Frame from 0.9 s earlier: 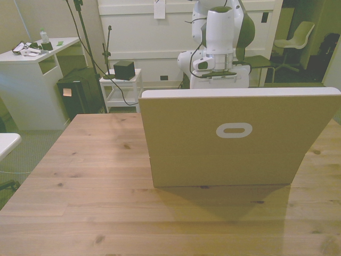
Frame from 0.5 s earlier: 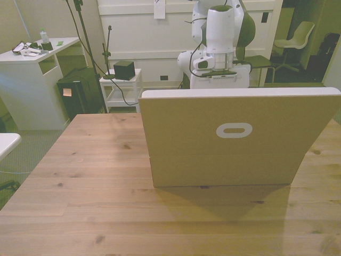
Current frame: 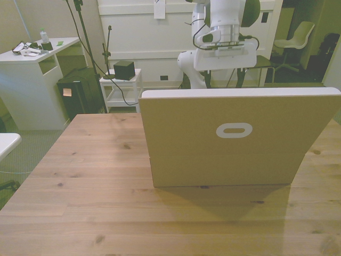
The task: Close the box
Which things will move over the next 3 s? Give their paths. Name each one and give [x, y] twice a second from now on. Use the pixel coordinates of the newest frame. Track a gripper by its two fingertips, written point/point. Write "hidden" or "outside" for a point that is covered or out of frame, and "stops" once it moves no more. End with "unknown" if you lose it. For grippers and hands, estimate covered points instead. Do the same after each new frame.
robot gripper: [210, 104]/[238, 102] [221, 80]/[250, 78] [231, 56]/[263, 54] [237, 40]/[274, 37] [232, 50]/[277, 48] [226, 70]/[275, 67] [218, 101]/[263, 98]

